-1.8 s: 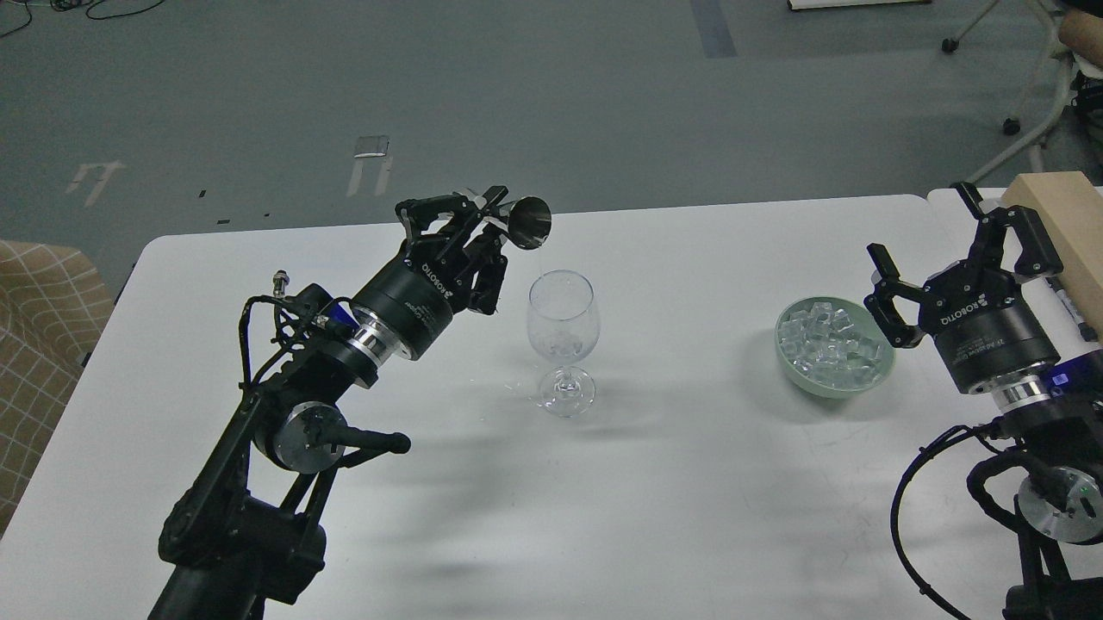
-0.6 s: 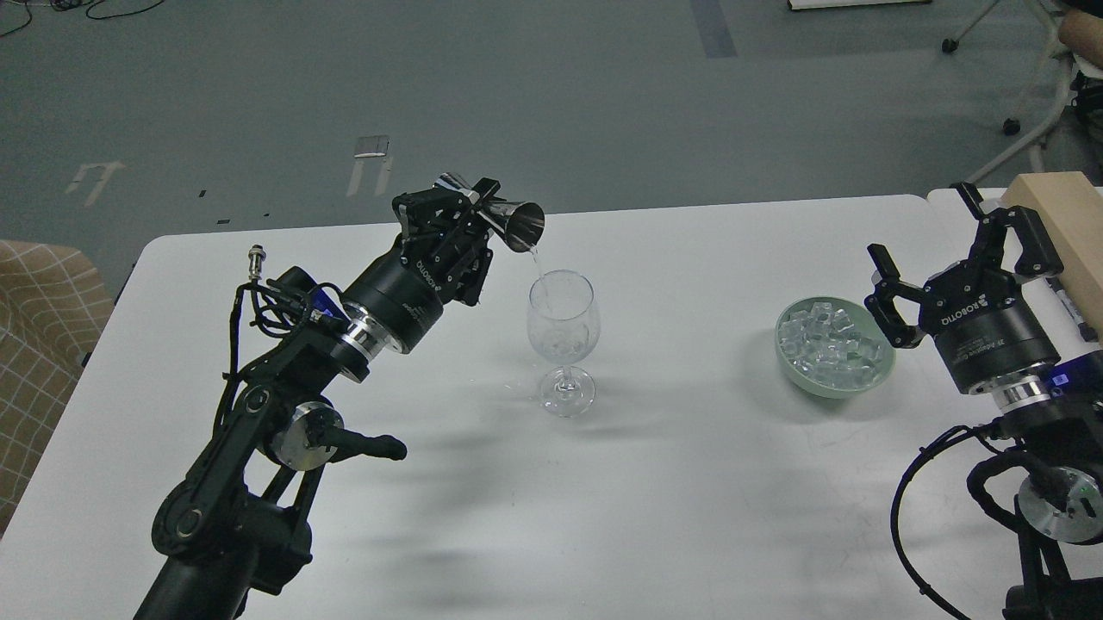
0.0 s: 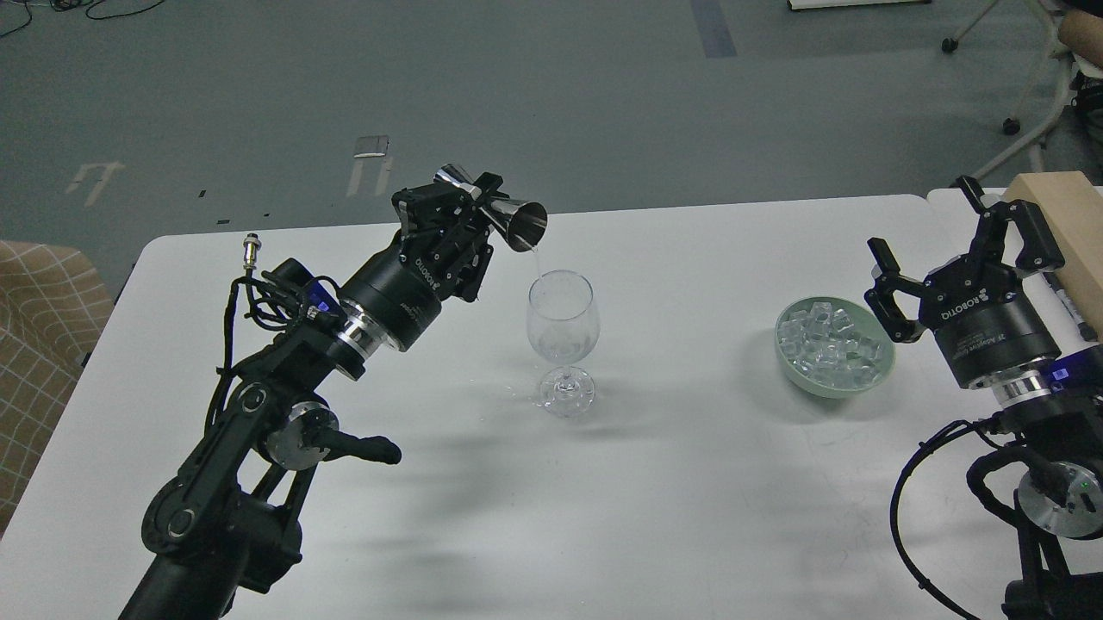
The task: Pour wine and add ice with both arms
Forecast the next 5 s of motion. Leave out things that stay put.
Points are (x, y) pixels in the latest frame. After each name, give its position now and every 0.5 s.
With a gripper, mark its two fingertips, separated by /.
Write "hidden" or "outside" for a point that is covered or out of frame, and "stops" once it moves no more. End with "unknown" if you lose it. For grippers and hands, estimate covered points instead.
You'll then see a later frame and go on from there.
steel jigger: (493, 205) (496, 202) (526, 201) (526, 199) (484, 184) (405, 173) (368, 196) (283, 180) (168, 217) (192, 259) (232, 283)
robot's left gripper: (496, 181)/(500, 189) (503, 176)/(506, 185) (538, 176)/(540, 184) (540, 173)/(540, 180) (497, 166)/(500, 173) (394, 154)/(398, 159) (356, 197)/(360, 200) (291, 179)/(297, 182) (155, 197)/(162, 198) (181, 259)/(190, 260) (229, 278)/(242, 279)

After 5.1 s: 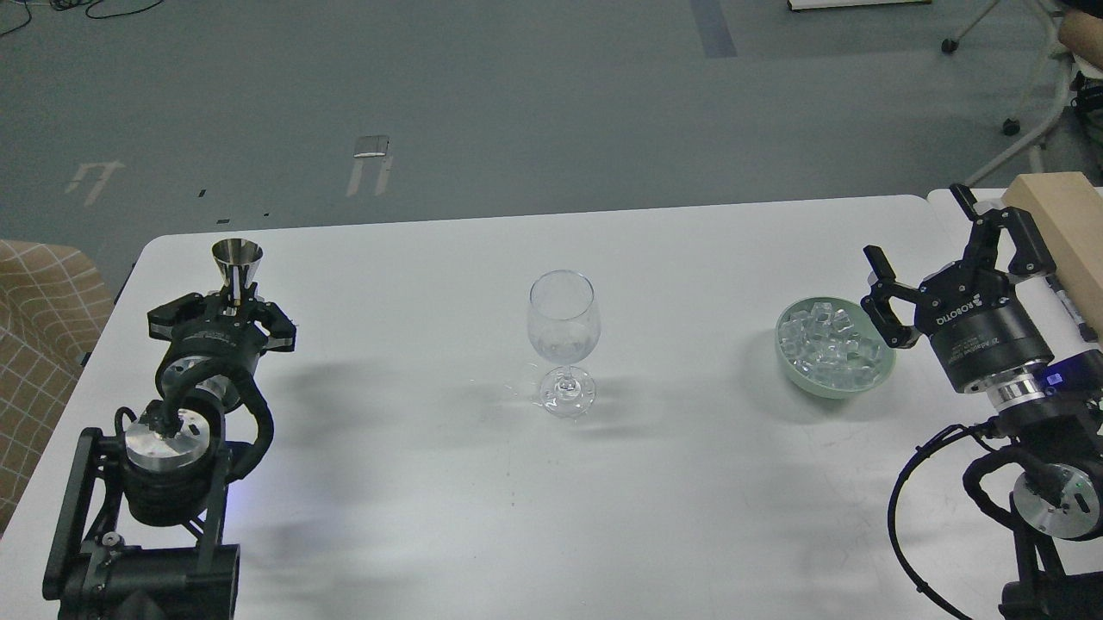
steel jigger: (238, 286) (244, 297) (249, 310) (256, 316) (263, 323) (262, 324) (257, 324) stops
robot's left gripper: (232, 282)/(245, 284) (233, 296)/(263, 300) (235, 299)/(264, 302) (238, 305)/(269, 309) (242, 319)/(273, 323) (247, 327)/(278, 331) (256, 319)/(287, 324) (260, 310)/(292, 316) (282, 305)/(315, 314) (226, 130)/(270, 161) (299, 46)/(318, 88)
robot's right gripper: (952, 191)/(871, 246) (952, 190)/(871, 246) (952, 191)/(871, 246) (952, 192)/(871, 248) (952, 193)/(872, 248) (953, 195)/(872, 250) (952, 197)/(872, 252) (952, 197)/(872, 252) (957, 195)/(875, 250) (959, 183)/(876, 238) (950, 154)/(865, 213)

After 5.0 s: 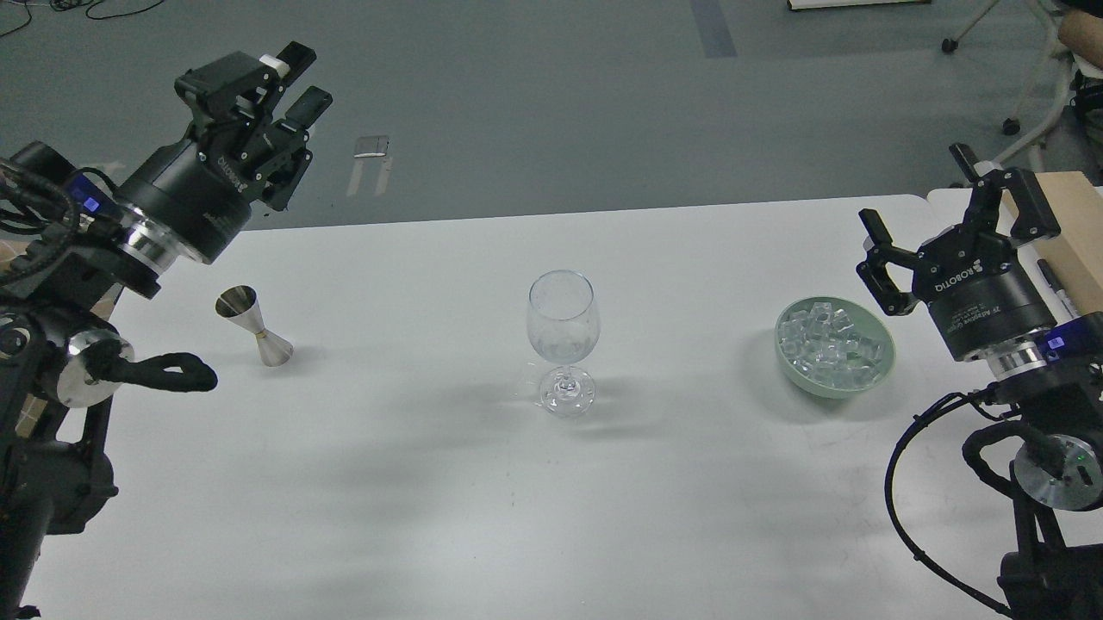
robot's left gripper: (300, 47)/(319, 89) (249, 32)/(284, 94) (220, 22)/(269, 84) (236, 30)/(284, 90) (235, 27)/(283, 88) (234, 19)/(281, 81) (234, 18)/(282, 80) (237, 27)/(284, 89) stops
robot's right gripper: (950, 153)/(866, 212) (1010, 113)/(949, 191) (1023, 103)/(1015, 172) (887, 171)/(947, 181) (848, 273)/(913, 244) (849, 269)/(910, 250) (820, 329)/(875, 309) (841, 271)/(874, 259) (853, 306)/(890, 294) (826, 332)/(862, 318) (818, 312)/(854, 297)

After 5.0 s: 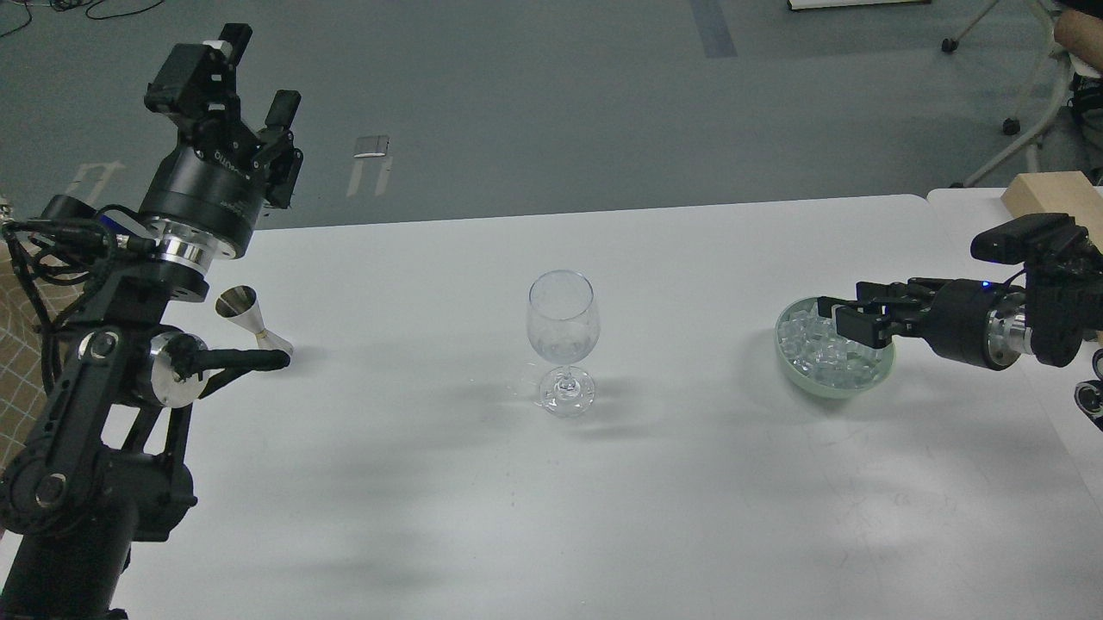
robot's left gripper: (239, 28)/(288, 89) (240, 29)/(288, 91) (238, 29)/(287, 91) (232, 28)/(282, 89) (230, 27)/(281, 89) (229, 26)/(280, 88) (229, 26)/(280, 88) (229, 25)/(280, 87) (228, 23)/(279, 85) (223, 16)/(276, 78) (220, 12)/(274, 75)
robot's right gripper: (818, 311)/(854, 297) (821, 323)/(857, 310) (802, 327)/(837, 315) (808, 331)/(841, 321) (807, 345)/(840, 335) (805, 350)/(835, 341) (808, 350)/(839, 341) (809, 353)/(839, 345) (803, 345)/(824, 337) (819, 344)/(844, 335) (813, 369)/(837, 358)

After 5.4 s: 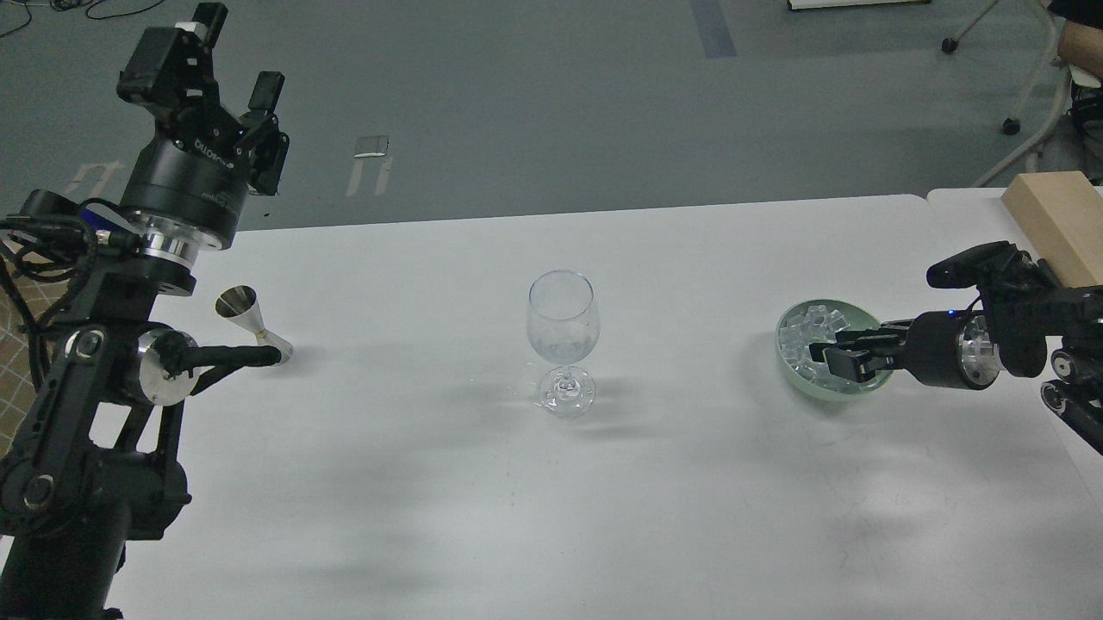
robot's left gripper: (214, 7)/(270, 70) (211, 0)/(267, 64) outside/(261, 60) outside/(259, 58) outside/(256, 55) outside/(259, 48) outside/(267, 47) outside/(268, 48) outside/(265, 45) outside/(253, 26) outside/(252, 21)
robot's right gripper: (811, 358)/(835, 347) (813, 354)/(833, 344) (811, 352)/(828, 343) (821, 350)/(837, 342) (825, 343)/(841, 334) (854, 304)/(870, 295) (845, 276)/(861, 264) (824, 269)/(840, 256) (841, 301)/(857, 290) (849, 325)/(865, 315) (841, 342)/(857, 333)

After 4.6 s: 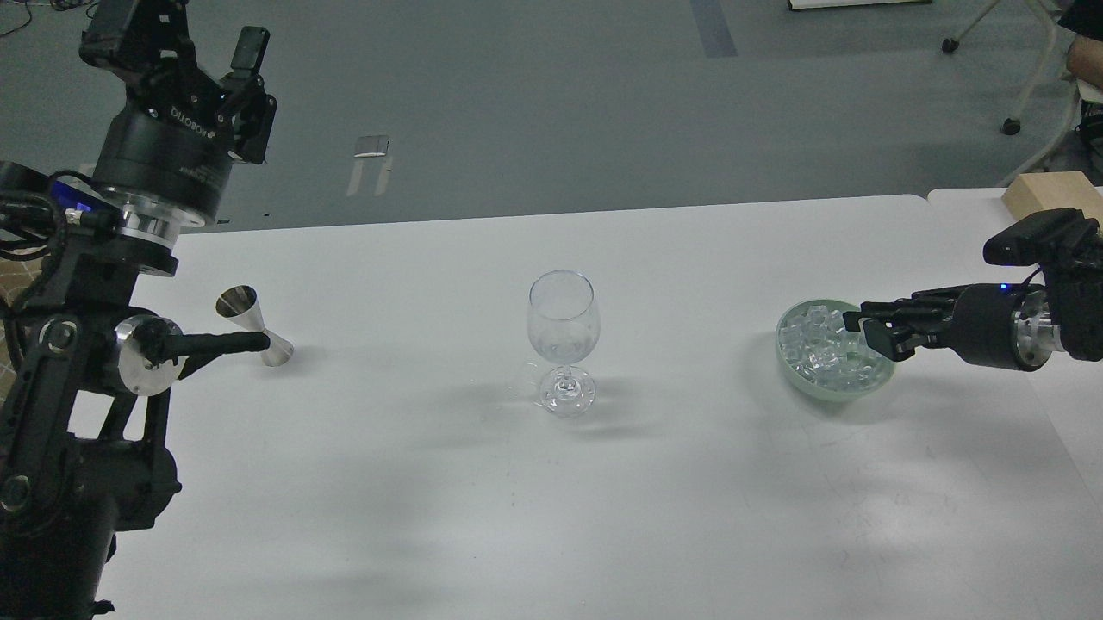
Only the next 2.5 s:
robot's left gripper: outside/(254, 25) outside/(249, 20) outside/(244, 13) outside/(246, 3) outside/(257, 22) outside/(305, 73)
robot's right gripper: (844, 327)/(860, 318) (839, 347)/(856, 339) (822, 345)/(848, 335) (817, 345)/(854, 330) (782, 197)/(836, 178) (835, 26)/(821, 74)

